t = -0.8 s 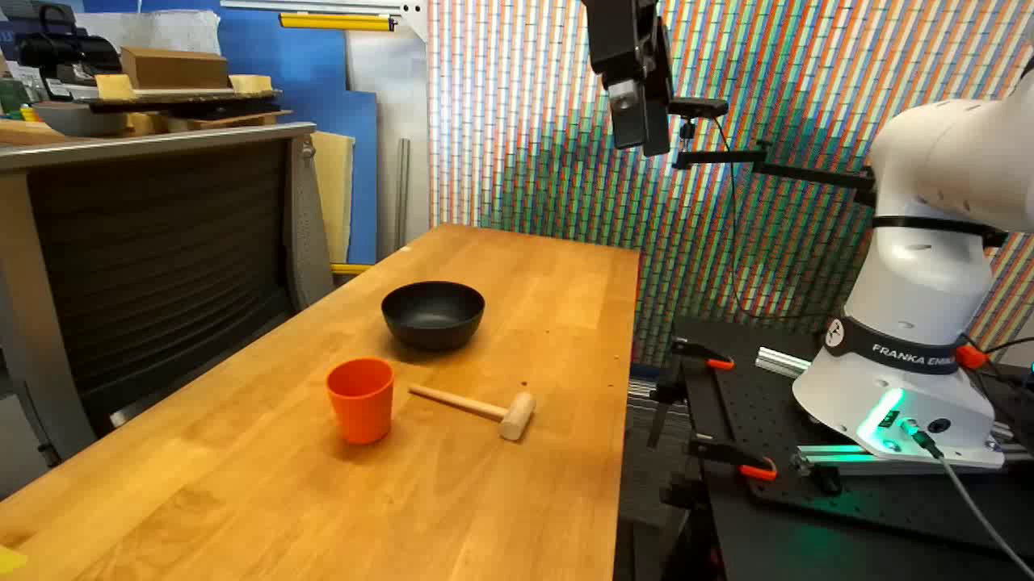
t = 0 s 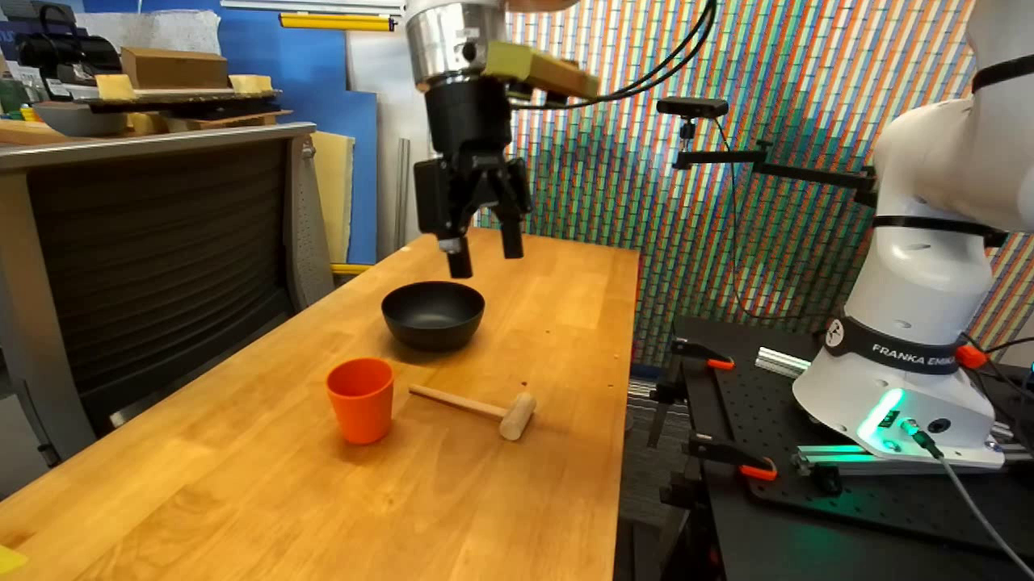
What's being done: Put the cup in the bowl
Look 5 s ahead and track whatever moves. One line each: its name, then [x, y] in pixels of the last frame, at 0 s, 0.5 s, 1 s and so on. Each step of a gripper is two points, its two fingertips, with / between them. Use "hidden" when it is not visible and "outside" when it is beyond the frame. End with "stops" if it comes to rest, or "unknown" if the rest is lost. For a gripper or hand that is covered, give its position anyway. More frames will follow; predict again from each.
orange plastic cup: [362, 400] [362, 400] [362, 400] [362, 400] [356, 402] [336, 368] [343, 291] [391, 238] [413, 260] [436, 281] [450, 299]
gripper: [516, 256]/[469, 275] [428, 334]/[373, 363] [399, 357]/[344, 392] [398, 360]/[356, 387] [384, 382]/[374, 388] [370, 365]/[367, 367] [364, 270]/[360, 271] [434, 236]/[430, 236] [478, 267]/[475, 267] [477, 286]/[474, 285] [476, 303]/[472, 302]

